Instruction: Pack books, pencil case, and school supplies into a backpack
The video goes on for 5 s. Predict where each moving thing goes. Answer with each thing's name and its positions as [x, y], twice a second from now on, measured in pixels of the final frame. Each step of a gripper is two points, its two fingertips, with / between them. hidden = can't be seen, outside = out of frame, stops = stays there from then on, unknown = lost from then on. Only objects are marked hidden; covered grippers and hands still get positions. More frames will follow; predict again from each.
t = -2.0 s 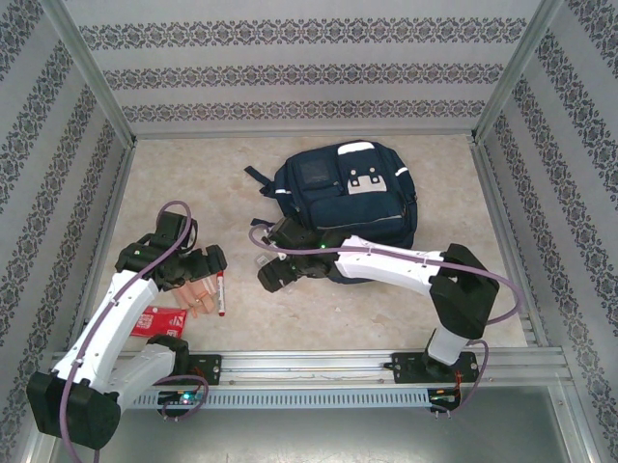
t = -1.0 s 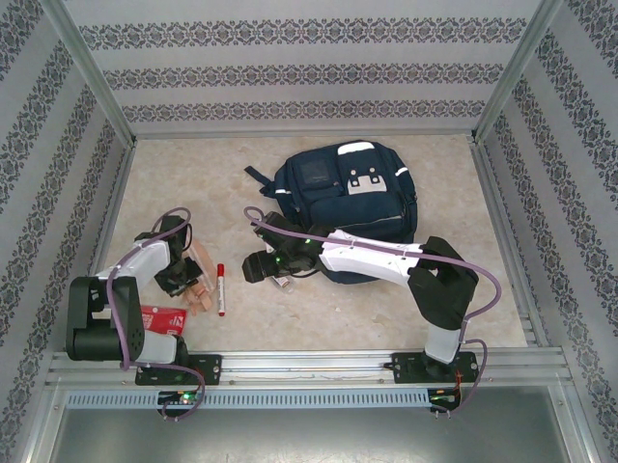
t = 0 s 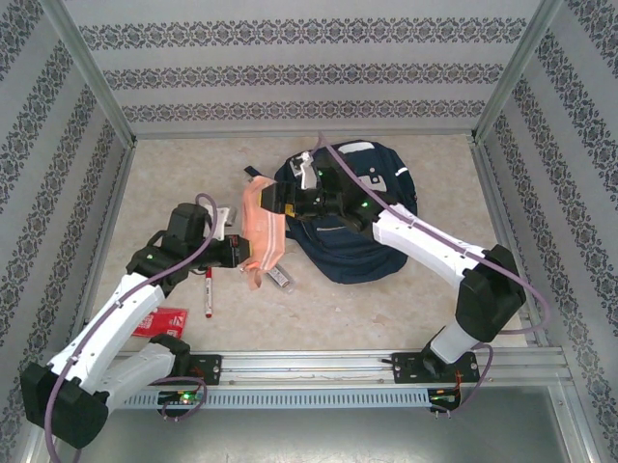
peach pencil case: [263, 228] [323, 228] [384, 228] [429, 229] [412, 237] [378, 237] [365, 219] [350, 203] [350, 206] [351, 206] [344, 204]
robot's left gripper: [253, 249]/[254, 249] [268, 243]/[282, 248] [326, 220]/[339, 244] [339, 217]/[346, 243] [347, 218]/[347, 218] [347, 192]/[347, 192] [350, 198]/[351, 198] [353, 196]/[353, 196] [348, 191]/[349, 191] stops
robot's right gripper: [258, 200]/[276, 205] [313, 206]/[313, 207] [444, 207]/[444, 207] [447, 214]/[447, 215] [425, 221]/[426, 222] [382, 227]/[382, 228] [378, 207]/[378, 208] [352, 180]/[353, 190] [368, 185]/[370, 198] [363, 205]/[366, 218] [352, 210]/[353, 212]

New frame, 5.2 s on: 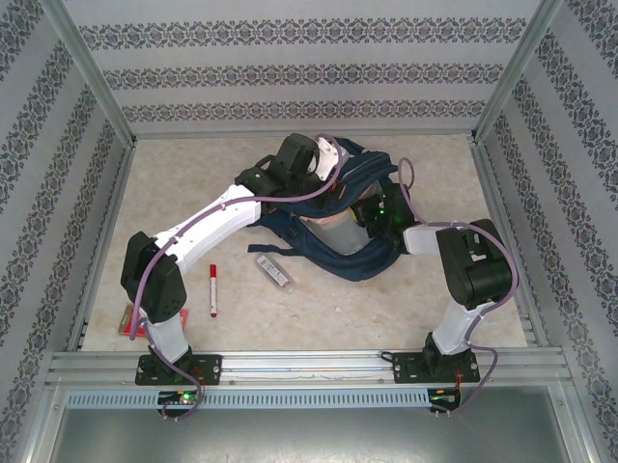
navy blue backpack: [333, 208] [333, 208] [333, 207] [333, 206] [330, 206] [327, 205] [325, 205] stops
robot's right gripper: [349, 207]/[349, 207] [346, 199]/[348, 206] [347, 202]/[348, 204] [349, 201]/[352, 206] [343, 200]/[347, 204] [330, 197]/[333, 201] [315, 189]/[315, 189] [321, 184]/[324, 192] [329, 201]/[333, 207] [326, 199]/[326, 200] [307, 191]/[307, 191]

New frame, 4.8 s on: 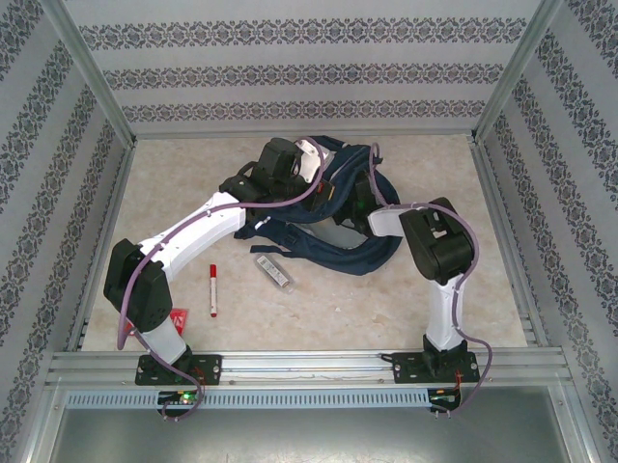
flat red packet: [154, 321] [154, 321] [154, 321] [153, 321] [153, 321] [152, 321] [161, 313] [198, 279] [205, 274] stops
red and white marker: [213, 290] [213, 290] [213, 290] [213, 290] [213, 290] [213, 290] [218, 289] [241, 282] [261, 275] stops
robot's left gripper: [335, 189]/[335, 189] [332, 190]/[332, 191] [324, 195]/[324, 195] [308, 204]/[318, 209] [187, 253]/[205, 242] [147, 321]/[159, 302] [158, 315]/[162, 307] [211, 265]/[220, 256] [177, 258]/[190, 243] [191, 288]/[197, 279] [192, 288]/[195, 284]
robot's right gripper: [314, 197]/[314, 198] [305, 185]/[307, 189] [343, 191]/[346, 200] [395, 190]/[400, 199] [330, 210]/[341, 208] [282, 237]/[293, 227] [282, 235]/[295, 225] [277, 225]/[290, 216] [234, 247]/[247, 244] [208, 259]/[220, 257] [201, 270]/[210, 269]

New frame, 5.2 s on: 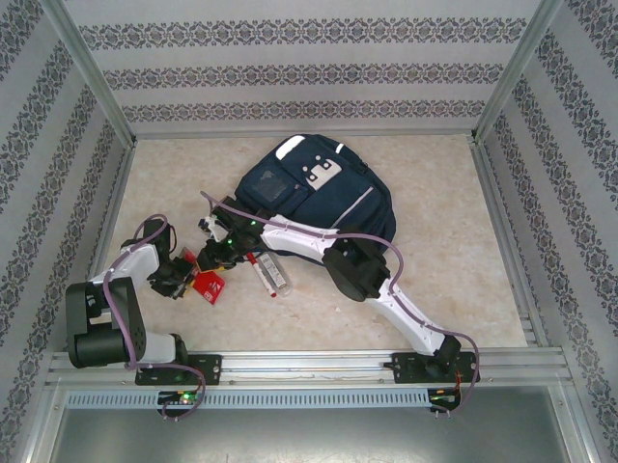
flat red packet: [200, 276] [292, 227] [383, 178] [438, 208] [429, 209] [390, 195] [362, 187] [367, 200] hidden hidden hidden
robot's left gripper: [192, 288]/[195, 284] [187, 245]/[199, 232] [274, 211]/[290, 211] [343, 214]/[365, 231] [347, 225]/[348, 226] [344, 188]/[344, 188] [336, 170]/[336, 170] [335, 167]/[335, 167] [335, 164]/[335, 164] [338, 164]/[338, 164] [332, 159]/[333, 159]
robot's right gripper: [198, 271]/[204, 271] [219, 257]/[219, 257] [388, 178]/[388, 178] [442, 209]/[442, 209] [432, 210]/[432, 210] [388, 204]/[388, 204] [357, 195]/[357, 195] [373, 206]/[373, 206] [323, 190]/[323, 190] [313, 191]/[313, 191] [305, 181]/[306, 184]

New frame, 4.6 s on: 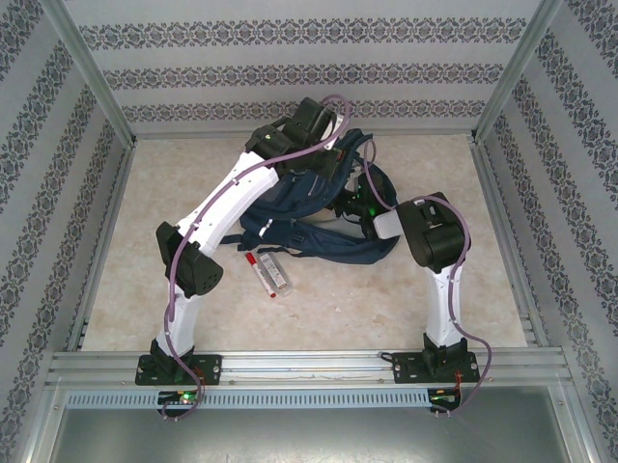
robot's left gripper: [337, 163]/[337, 163] [332, 161]/[333, 161] [329, 166]/[329, 166] [328, 182]/[338, 187] [305, 206]/[316, 227] [280, 212]/[280, 237] [286, 214]/[286, 223] [289, 218]/[289, 219] [296, 227]/[296, 227] [298, 234]/[298, 234] [296, 235]/[296, 235]
robot's right gripper: [311, 188]/[311, 188] [307, 184]/[309, 189] [321, 186]/[326, 197] [359, 195]/[366, 207] [380, 219]/[394, 225] [360, 220]/[374, 222] [357, 223]/[370, 226] [337, 232]/[349, 236] [305, 231]/[320, 236] [306, 230]/[315, 237] [305, 235]/[307, 238]

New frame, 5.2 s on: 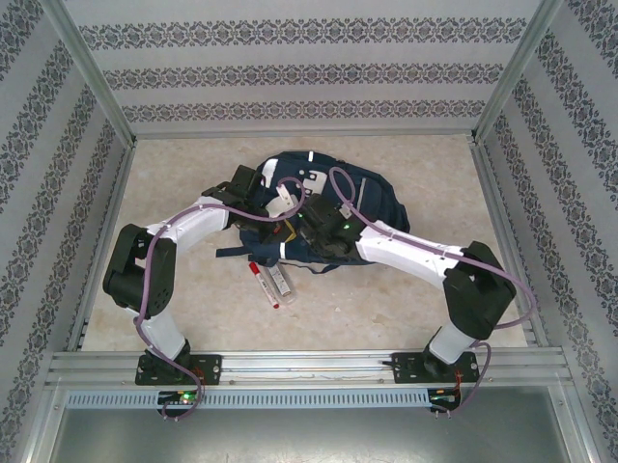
navy blue backpack: [323, 209] [330, 210] [323, 205] [323, 205] [323, 205] [323, 205] [323, 205] [323, 205] [323, 205] [322, 201] [321, 193]
robot's left gripper: [296, 234]/[296, 234] [305, 232]/[305, 232] [296, 227]/[296, 227] [296, 227]/[296, 227] [296, 227]/[296, 227] [296, 227]/[296, 228] [296, 228]/[296, 228] [296, 228]/[296, 228] [295, 227]/[295, 227] [295, 225]/[295, 226] [287, 203]/[287, 203]
robot's right gripper: [308, 235]/[309, 237] [327, 236]/[328, 238] [361, 256]/[363, 263] [322, 250]/[334, 256] [325, 241]/[335, 243] [336, 240]/[343, 242] [340, 239]/[344, 240] [340, 240]/[348, 242] [338, 241]/[343, 242] [340, 242]/[340, 242] [346, 234]/[346, 234]

